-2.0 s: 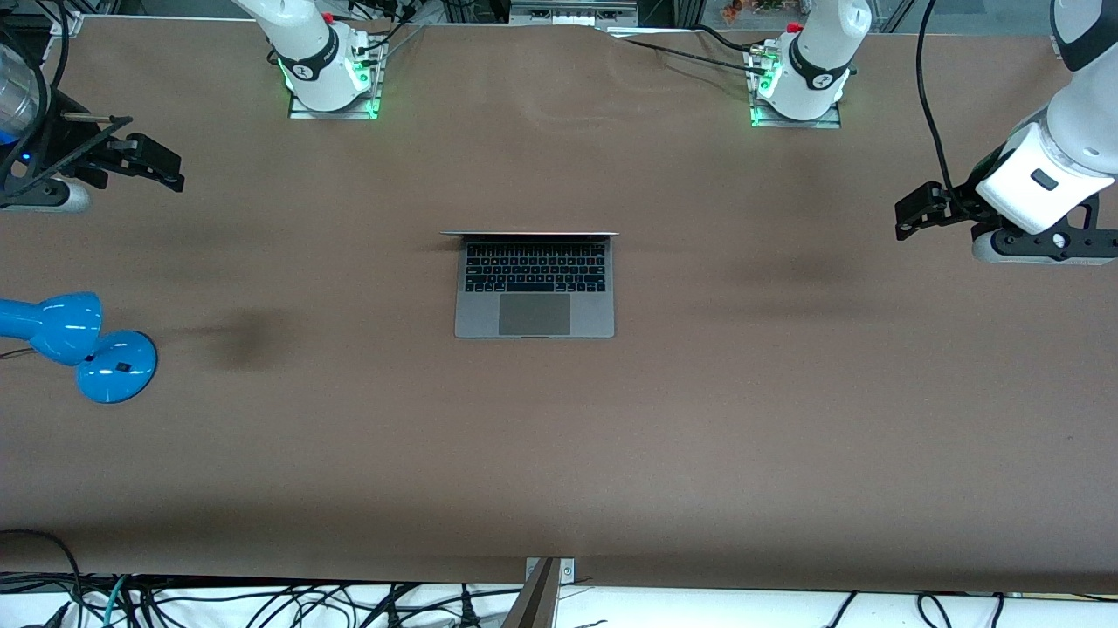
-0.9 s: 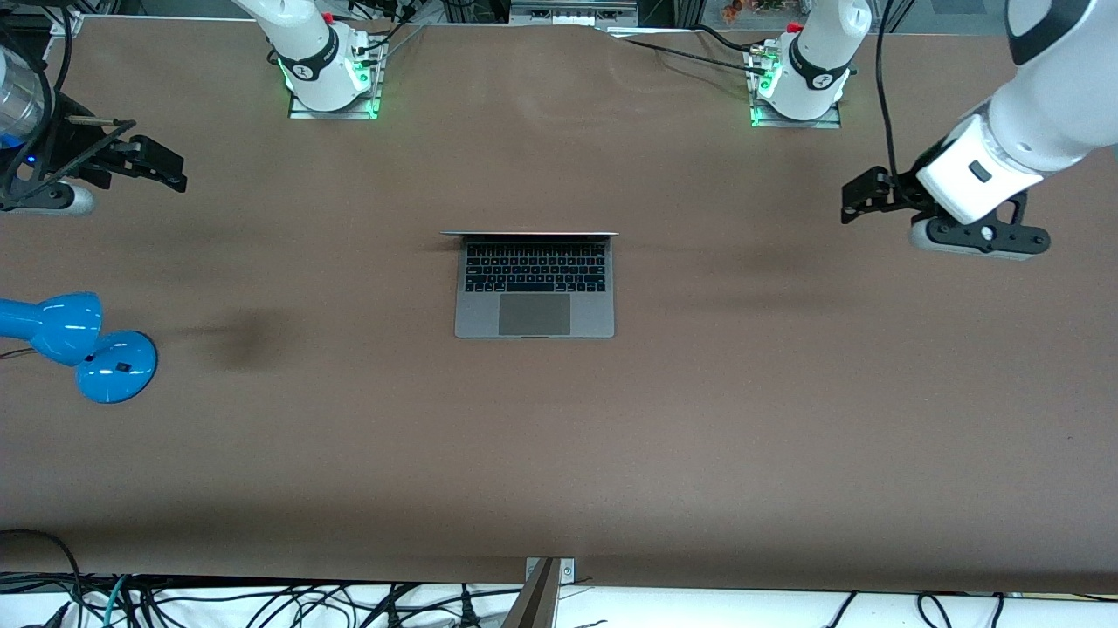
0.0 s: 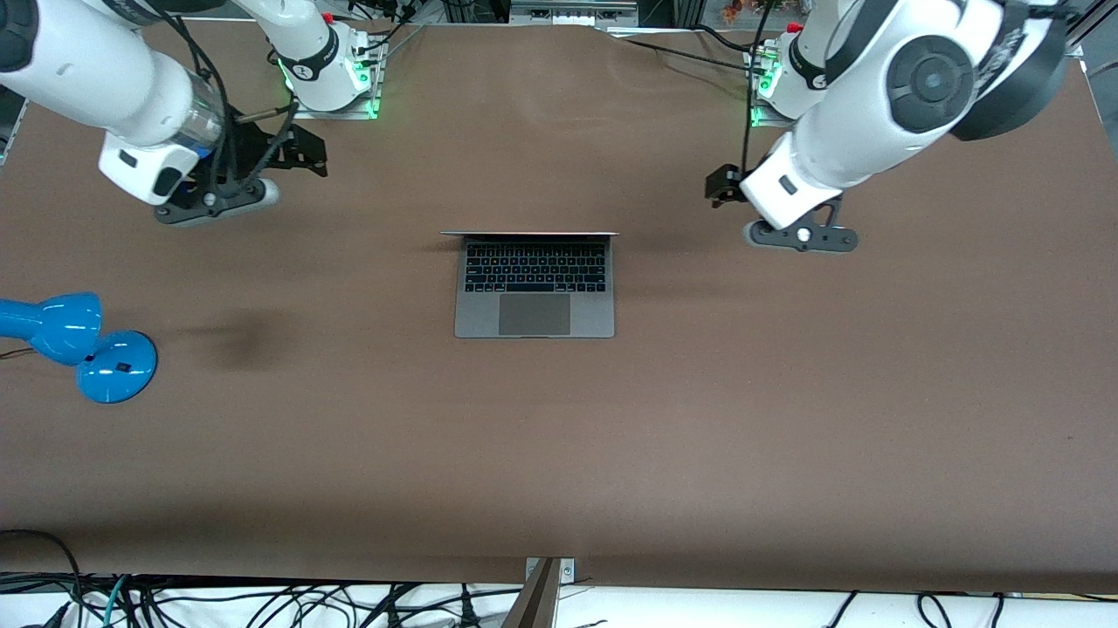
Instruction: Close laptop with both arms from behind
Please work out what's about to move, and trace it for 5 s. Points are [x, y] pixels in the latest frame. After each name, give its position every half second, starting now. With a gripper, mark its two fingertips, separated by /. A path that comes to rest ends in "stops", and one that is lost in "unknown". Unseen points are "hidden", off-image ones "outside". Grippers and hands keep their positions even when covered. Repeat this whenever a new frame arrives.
robot's left gripper: [715, 202]/[775, 208] [656, 195]/[698, 196] [633, 170]/[634, 170] [617, 183]/[618, 183] [606, 208]/[606, 208] [604, 225]/[605, 225] [603, 235]/[604, 235] [603, 245]/[603, 245] [603, 248]/[604, 248] [603, 255]/[603, 255] [603, 264]/[604, 264]
robot's right gripper: [262, 187]/[322, 172] [345, 176]/[403, 164] [403, 187]/[423, 184] [446, 206]/[446, 206] [454, 224]/[455, 224] [459, 239]/[459, 239] [456, 244]/[457, 243] [456, 239]/[456, 239] [459, 252]/[460, 252] [454, 271]/[455, 271] [457, 282]/[457, 282]

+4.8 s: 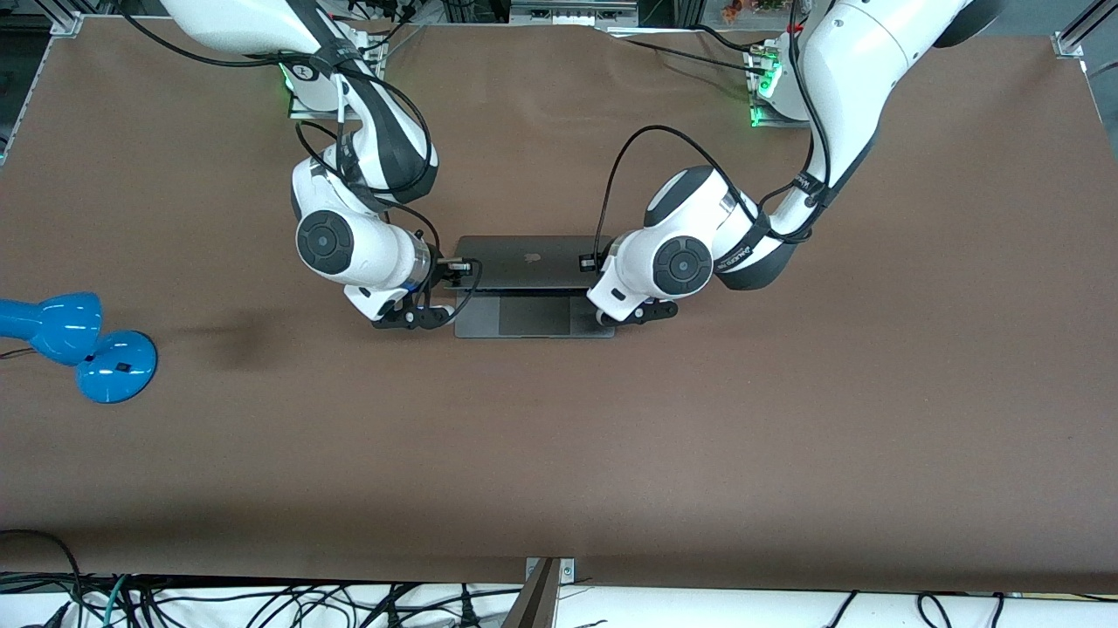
robot's left gripper: [603, 259]/[603, 259] [602, 271]/[603, 271] [604, 285]/[604, 284] [609, 296]/[609, 296] [608, 305]/[608, 305] [608, 311]/[608, 311] [603, 317]/[618, 315] [614, 317]/[662, 313] [660, 270]/[715, 271] [764, 230]/[825, 233] [868, 192]/[935, 197]
robot's right gripper: [455, 277]/[456, 277] [459, 287]/[459, 287] [460, 297]/[461, 297] [462, 308]/[463, 308] [464, 313]/[465, 313] [462, 324]/[463, 323] [463, 329]/[469, 328] [431, 318]/[471, 307] [299, 273]/[358, 262] [189, 216]/[258, 214] [140, 195]/[210, 198]

